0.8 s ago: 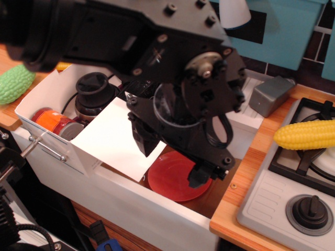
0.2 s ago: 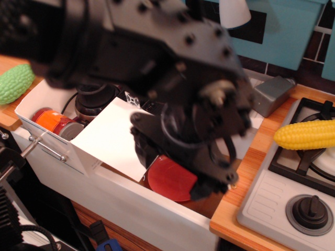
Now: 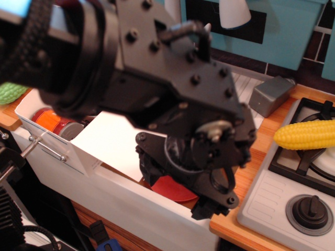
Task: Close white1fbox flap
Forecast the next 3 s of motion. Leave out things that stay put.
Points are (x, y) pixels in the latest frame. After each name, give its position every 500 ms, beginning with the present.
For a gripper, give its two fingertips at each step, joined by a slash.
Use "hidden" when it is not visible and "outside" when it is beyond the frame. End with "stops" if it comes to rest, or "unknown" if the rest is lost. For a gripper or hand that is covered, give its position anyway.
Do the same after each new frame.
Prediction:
white cardboard box with flap: (102, 97) (102, 97) (98, 95) (94, 92) (90, 89) (89, 84) (89, 85)
black robot gripper: (150, 187)/(195, 219) (150, 190)/(191, 224) (143, 187)/(178, 221) (133, 159)/(167, 199) (106, 108)/(130, 154) (55, 73)/(66, 114) (29, 60)/(38, 100)

